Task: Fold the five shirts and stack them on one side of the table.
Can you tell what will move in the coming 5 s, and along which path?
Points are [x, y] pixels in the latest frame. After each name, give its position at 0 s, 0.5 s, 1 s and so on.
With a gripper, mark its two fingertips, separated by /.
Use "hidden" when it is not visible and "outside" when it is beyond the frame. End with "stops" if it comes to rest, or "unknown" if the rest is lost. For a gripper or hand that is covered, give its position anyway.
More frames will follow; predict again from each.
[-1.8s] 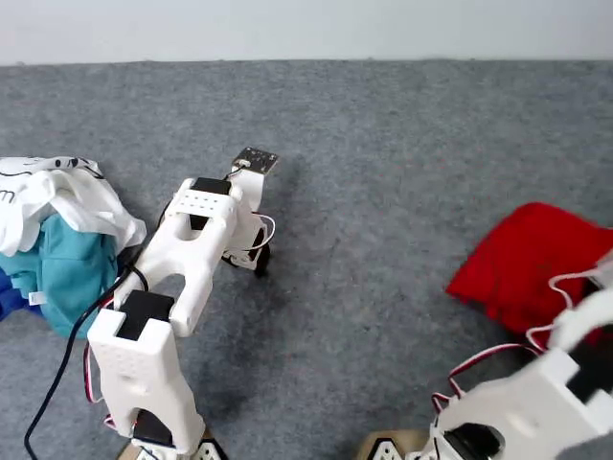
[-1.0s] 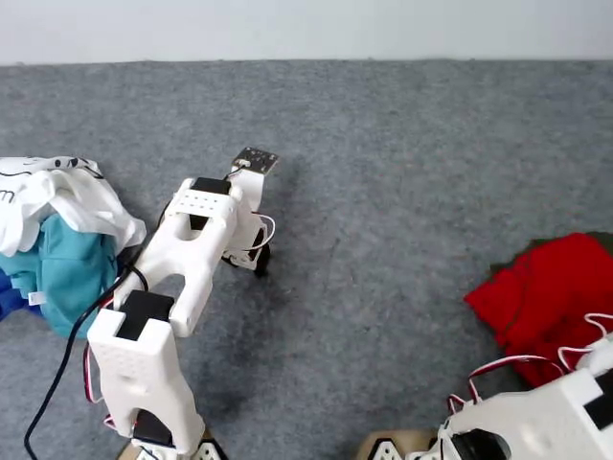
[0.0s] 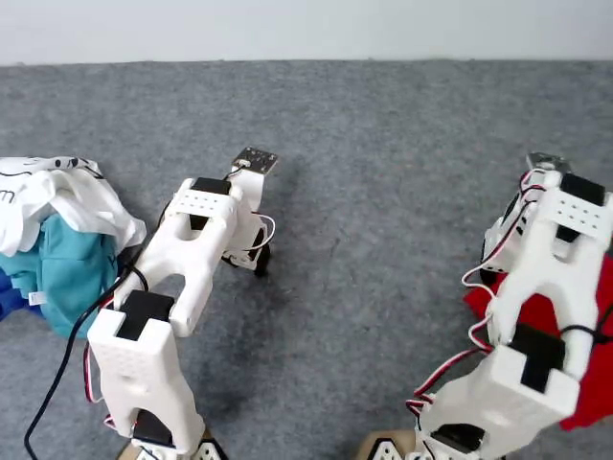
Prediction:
white printed shirt: [62, 201] [62, 201] [62, 201] [62, 201] [62, 201] [62, 201] [62, 201] [62, 201] [63, 201] [67, 197] [79, 184]
left gripper: [236, 266]/[261, 276] [236, 266]/[261, 276] [236, 266]/[261, 276] [236, 266]/[261, 276] [216, 259]/[240, 268] [53, 209]/[84, 206] [8, 202]/[36, 193] [25, 202]/[44, 194] [55, 195]/[64, 191] [69, 171]/[78, 168] [165, 125]/[174, 125]
right gripper: [487, 284]/[510, 291] [483, 280]/[505, 287] [489, 284]/[506, 290] [498, 289]/[511, 294] [519, 265]/[536, 272] [526, 239]/[546, 246] [523, 238]/[542, 245] [515, 239]/[534, 245] [505, 238]/[524, 245] [492, 242]/[512, 248] [487, 243]/[508, 249]

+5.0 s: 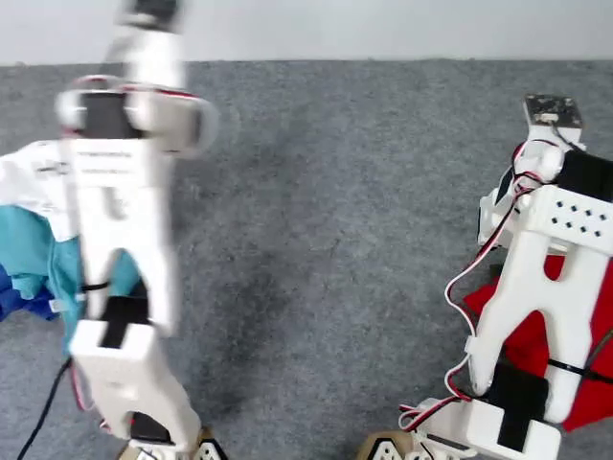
white printed shirt: [79, 184] [220, 220] [216, 223] [215, 224] [220, 222] [218, 222] [218, 222] [218, 222] [218, 222] [220, 211] [267, 216]
teal shirt: [63, 261] [75, 259] stops
left gripper: [165, 125]/[174, 125] [362, 199]/[369, 206] [346, 240]/[353, 246] [337, 270]/[344, 275] [338, 250]/[351, 260] [312, 218]/[335, 232] [307, 196]/[332, 211] [330, 222]/[355, 238] [345, 240]/[353, 244] [348, 204]/[356, 208] [400, 201]/[406, 207]
right gripper: [487, 243]/[508, 249] [487, 243]/[508, 249] [481, 257]/[502, 263] [477, 268]/[498, 274] stops

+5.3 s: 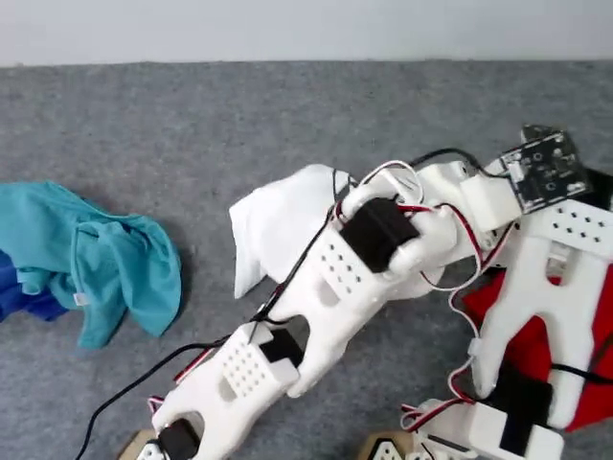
white printed shirt: [337, 233] [297, 192] [317, 210] [326, 227] [291, 238] [287, 241] [287, 243] [289, 238] [294, 230] [296, 198] [288, 145]
left gripper: [473, 230]/[479, 238] [330, 101]/[339, 105] [327, 82]/[337, 87] [302, 87]/[314, 92] [196, 186]/[206, 188] [185, 218]/[193, 220] [185, 218]/[193, 220] [186, 218]/[194, 221] [187, 218]/[195, 221] [190, 159]/[199, 160] [180, 65]/[190, 65]
right gripper: [485, 270]/[506, 276] [511, 278]/[531, 286] [529, 286]/[547, 295] [524, 287]/[542, 295] [436, 257]/[458, 259] [271, 299]/[289, 284] [266, 314]/[279, 304] [307, 264]/[316, 258] [377, 177]/[386, 174] [412, 92]/[422, 90] [431, 31]/[440, 30]

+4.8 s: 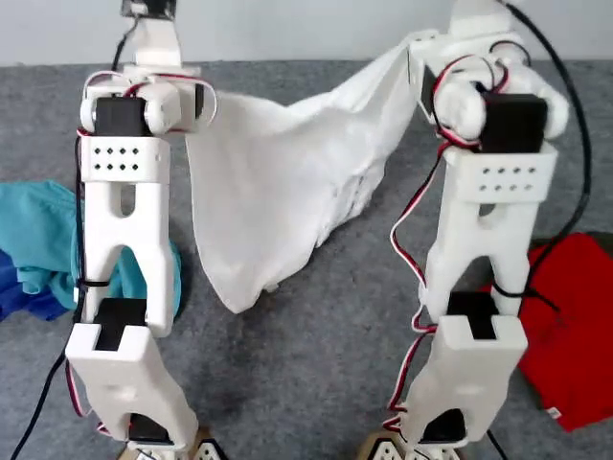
white printed shirt: [285, 171] [292, 107] [309, 125] [299, 163] [297, 207] [314, 245] [326, 271] [321, 266] [318, 262] [315, 257] [314, 252]
left gripper: [180, 103]/[190, 103] [180, 8]/[190, 8] [155, 38]/[165, 38] [158, 94]/[168, 94] [158, 168]/[167, 168] [142, 243]/[152, 243] [137, 292]/[147, 294] [171, 253]/[180, 256] [183, 246]/[192, 249] [189, 239]/[197, 242] [191, 233]/[200, 236]
right gripper: [421, 48]/[431, 46] [444, 6]/[454, 5] [475, 26]/[485, 25] [465, 84]/[476, 82] [455, 168]/[466, 166] [463, 254]/[474, 250] [457, 306]/[468, 302] [426, 223]/[437, 220] [404, 188]/[414, 185] [396, 171]/[405, 168] [401, 165]/[411, 162]

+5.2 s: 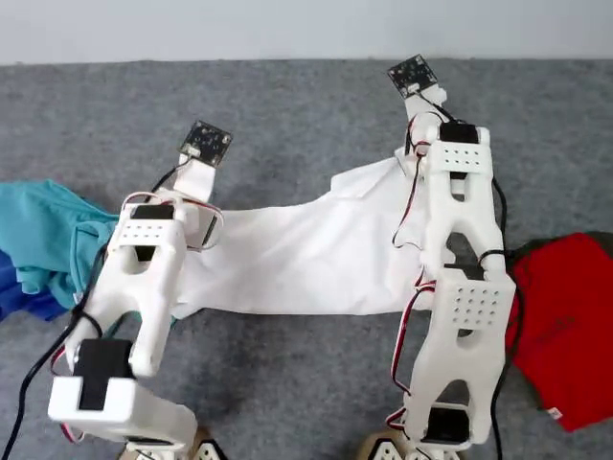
white printed shirt: [314, 250] [314, 248] [314, 247] [312, 247] [313, 248] [315, 248] [319, 250] [329, 255] stops
teal shirt: [84, 257] [84, 257] [84, 257] [84, 257] [84, 257] [84, 257] [84, 257] [84, 257] [80, 256] [56, 254] [35, 274]
dark blue shirt: [21, 289] [21, 289] [21, 289] [21, 289] [21, 289] [21, 289] [21, 289] [21, 289] [21, 279] [21, 227] [15, 220]
left gripper: [192, 231]/[201, 234] [184, 230]/[201, 236] [169, 227]/[190, 235] [144, 221]/[167, 229] [150, 226]/[171, 232] [156, 230]/[171, 235] [161, 234]/[172, 238] [155, 240]/[169, 243] [119, 259]/[140, 258] [51, 271]/[73, 265] [18, 266]/[41, 256]
right gripper: [404, 163]/[414, 160] [405, 155]/[421, 151] [412, 181]/[431, 179] [426, 254]/[445, 256] [431, 274]/[448, 276] [439, 273]/[452, 275] [449, 274]/[459, 277] [462, 279]/[472, 283] [462, 273]/[478, 277] [462, 250]/[480, 254] [438, 242]/[458, 243]

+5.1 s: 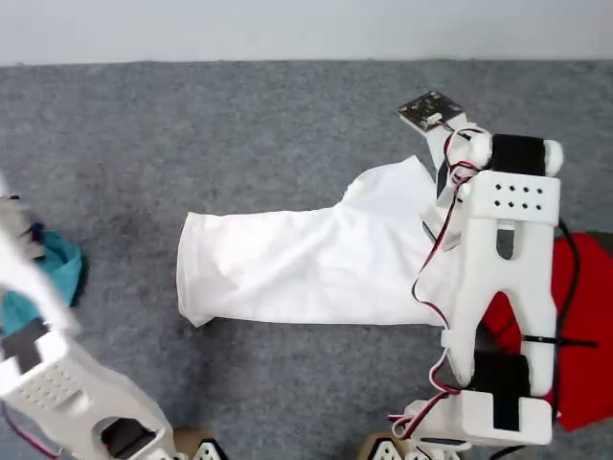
left gripper: [14, 264]/[36, 253] [98, 291]/[117, 290] [168, 312]/[186, 319] [182, 309]/[202, 318] [180, 312]/[197, 322] [178, 279]/[197, 287] [176, 237]/[196, 242] [176, 238]/[195, 244] [183, 236]/[198, 241] [190, 235]/[200, 238] [183, 220]/[192, 223]
right gripper: [431, 241]/[452, 241] [430, 249]/[451, 249] [429, 255]/[450, 255] [429, 255]/[450, 255] [429, 269]/[450, 269] [440, 246]/[462, 246] [454, 213]/[476, 213] [404, 180]/[426, 178] [406, 168]/[422, 167] [408, 157]/[418, 155] [430, 142]/[440, 140]

